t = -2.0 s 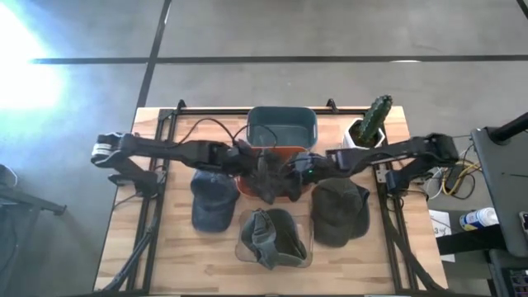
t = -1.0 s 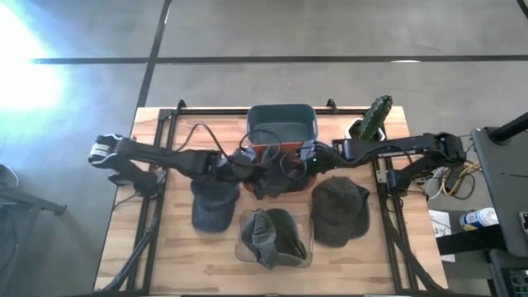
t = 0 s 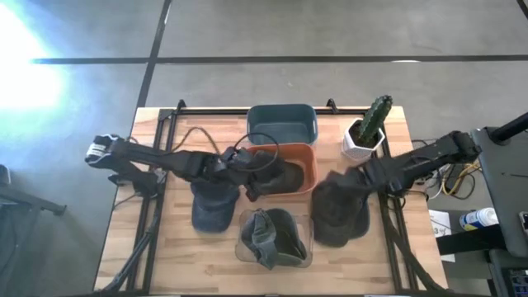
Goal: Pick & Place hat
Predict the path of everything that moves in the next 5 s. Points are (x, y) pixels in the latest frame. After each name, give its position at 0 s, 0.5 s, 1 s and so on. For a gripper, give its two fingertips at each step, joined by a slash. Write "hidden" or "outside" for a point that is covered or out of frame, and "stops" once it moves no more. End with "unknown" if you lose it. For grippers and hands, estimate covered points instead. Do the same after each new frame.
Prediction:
charcoal baseball cap: (337, 210) (337, 210) (337, 210) (337, 210) (337, 210) (337, 210) (334, 211) (335, 202) (312, 175) (284, 165) (276, 173)
robot's left gripper: (259, 167)/(263, 172) (264, 168)/(268, 173) (263, 170)/(266, 176) (262, 170)/(265, 176) (262, 170)/(265, 176) (262, 170)/(265, 176) (262, 170)/(265, 176) (261, 171)/(265, 177) (260, 170)/(263, 175) (251, 163)/(254, 168) (238, 165)/(242, 169)
robot's right gripper: (332, 205)/(337, 195) (340, 245)/(346, 238) (337, 266)/(343, 257) (351, 222)/(359, 212) (359, 199)/(369, 196) (351, 206)/(361, 202) (340, 203)/(349, 200) (341, 195)/(341, 195) (327, 165)/(327, 165) (291, 156)/(291, 156) (279, 168)/(279, 168)

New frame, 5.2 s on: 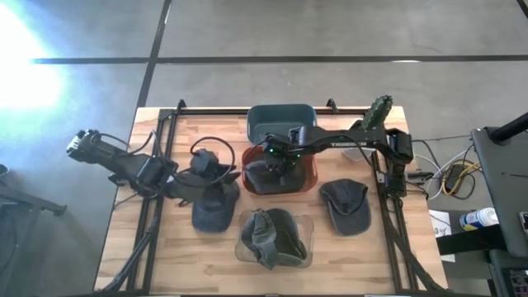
navy baseball cap: (346, 206) (346, 206) (346, 206) (346, 206) (346, 206) (346, 206) (347, 203) (334, 190) (311, 146) (287, 102) (284, 114)
robot's left gripper: (235, 165)/(239, 170) (227, 166)/(231, 171) (215, 180)/(220, 184) (219, 187)/(222, 192) (218, 187)/(221, 192) (218, 186)/(221, 192) (218, 186)/(221, 192) (219, 187)/(223, 192) (233, 180)/(237, 185) (234, 174)/(238, 179) (229, 180)/(233, 185)
robot's right gripper: (278, 172)/(278, 170) (286, 169)/(286, 158) (309, 178)/(311, 165) (331, 206)/(339, 197) (324, 217)/(333, 209) (326, 217)/(335, 210) (332, 211)/(335, 209) (329, 205)/(329, 205) (323, 150)/(323, 150) (293, 108)/(293, 108) (280, 118)/(280, 118)

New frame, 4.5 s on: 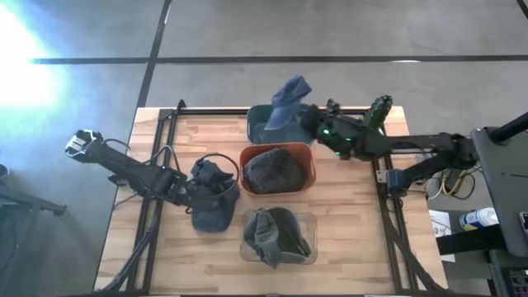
navy baseball cap: (287, 102) (284, 114) (282, 124) stops
robot's left gripper: (234, 174)/(238, 179) (229, 180)/(233, 185) (226, 179)/(229, 184) (223, 178)/(227, 184) (220, 184)/(224, 189) (209, 202)/(211, 208) (214, 206)/(216, 212) (217, 202)/(219, 208) (218, 201)/(221, 207) (224, 202)/(227, 208) (225, 204)/(229, 208)
robot's right gripper: (293, 108)/(293, 108) (280, 118)/(280, 118) (279, 122)/(281, 124) (277, 123)/(282, 127) (274, 124)/(280, 126) (284, 148)/(289, 142) (286, 162)/(291, 156) stops

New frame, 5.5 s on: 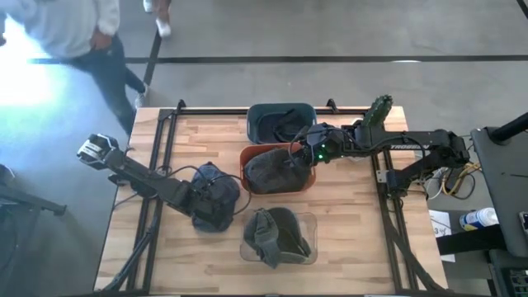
robot's left gripper: (225, 204)/(229, 209) (244, 210)/(245, 217) (234, 206)/(233, 212) (225, 201)/(224, 207) (221, 197)/(220, 203) (218, 194)/(217, 199) (219, 193)/(218, 197) (219, 202)/(220, 205) (212, 226)/(213, 229) (213, 244)/(220, 243) (207, 240)/(215, 240)

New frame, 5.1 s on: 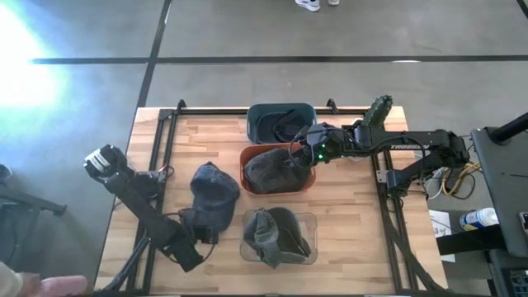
blue denim baseball cap: (214, 198) (211, 208) (212, 208) (214, 198) (215, 194) (215, 194) (215, 194) (215, 194) (214, 175) (212, 153) (210, 130)
robot's left gripper: (205, 234)/(213, 234) (210, 244)/(217, 244) (212, 254)/(220, 254) (210, 234)/(218, 235) (209, 215)/(216, 217) (205, 186)/(213, 191) (209, 167)/(212, 175) (219, 168)/(219, 177) (218, 173)/(217, 180) (221, 172)/(221, 173) (214, 130)/(214, 131)

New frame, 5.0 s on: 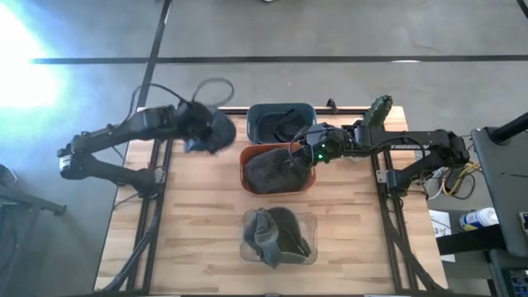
blue denim baseball cap: (210, 130) (253, 111) (278, 112) (275, 120) stops
robot's left gripper: (214, 130)/(214, 131) (247, 94)/(248, 95) (277, 94)/(278, 95) (273, 117)/(275, 120) (257, 108)/(263, 116) (236, 131)/(240, 139) (219, 165)/(220, 174) (218, 174)/(215, 182) (215, 172)/(213, 180) stops

